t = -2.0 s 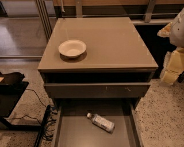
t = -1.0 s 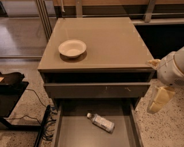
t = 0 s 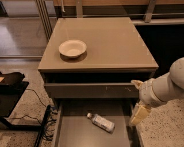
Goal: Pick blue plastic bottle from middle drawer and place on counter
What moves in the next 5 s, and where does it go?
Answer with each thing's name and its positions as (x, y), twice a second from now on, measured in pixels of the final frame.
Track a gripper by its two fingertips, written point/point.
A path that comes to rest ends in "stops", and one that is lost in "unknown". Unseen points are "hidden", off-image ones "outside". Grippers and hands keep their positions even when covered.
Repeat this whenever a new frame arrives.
clear plastic bottle with blue label: (101, 123) (101, 123) (101, 123) (101, 123) (101, 123) (101, 123) (101, 123) (101, 123) (101, 123) (98, 123) (97, 124)
robot gripper with yellow fingers: (131, 82)/(131, 125) (125, 89)/(122, 126) (119, 96)/(113, 128) (117, 100)/(111, 131) (115, 104)/(109, 133) (112, 108)/(107, 135) (109, 113)/(103, 138) (107, 114)/(99, 139) (105, 116)/(97, 136) (103, 119)/(97, 131) (102, 120)/(97, 131)

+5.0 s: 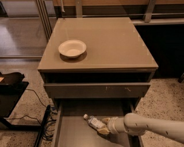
clear plastic bottle with blue label: (97, 124) (100, 122) (104, 118) (108, 113) (112, 109) (118, 99) (124, 88) (125, 87) (126, 82) (129, 67) (129, 55)
robot gripper with yellow fingers: (102, 120)/(97, 131) (105, 118)/(101, 128) (109, 114)/(105, 124) (113, 108)/(110, 120) (117, 103)/(115, 115) (123, 93)/(122, 106) (130, 82)/(129, 97) (130, 80)/(129, 95) (131, 75)/(130, 89) (135, 59)/(134, 76) (137, 46)/(135, 63)

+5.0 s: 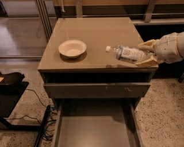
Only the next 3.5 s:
clear plastic bottle with blue label: (129, 55) (127, 44) (126, 38) (121, 43) (117, 47) stops
robot gripper with yellow fingers: (137, 46)/(135, 63) (135, 36)/(132, 53) (133, 31)/(129, 46) (129, 36)/(125, 50) (124, 41)/(120, 53) (124, 41)/(120, 53) (124, 41)/(120, 53) (124, 41)/(119, 55)

